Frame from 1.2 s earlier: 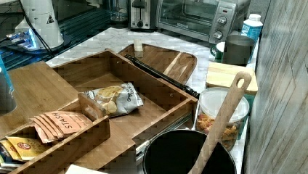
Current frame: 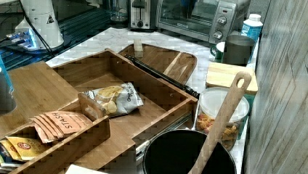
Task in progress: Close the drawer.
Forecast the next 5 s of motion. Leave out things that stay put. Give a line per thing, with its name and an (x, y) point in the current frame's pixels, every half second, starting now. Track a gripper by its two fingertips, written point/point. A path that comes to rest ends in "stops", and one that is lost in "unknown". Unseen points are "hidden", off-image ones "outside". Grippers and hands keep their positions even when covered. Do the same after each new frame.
wooden drawer with black handle: (122, 98) (122, 98) (122, 98) (120, 99) (116, 101) (108, 105) (88, 115) (66, 127) (54, 134) stops
silver chip bag: (113, 99) (113, 99) (113, 99) (111, 101) (107, 103) (99, 106) hidden hidden hidden hidden hidden
black robot gripper: outside outside (179, 69)/(182, 70) (173, 73)/(176, 74) (162, 79)/(166, 80) (153, 84)/(157, 85) (136, 93)/(140, 95) (117, 104)/(121, 106) (106, 110)/(110, 112) stops

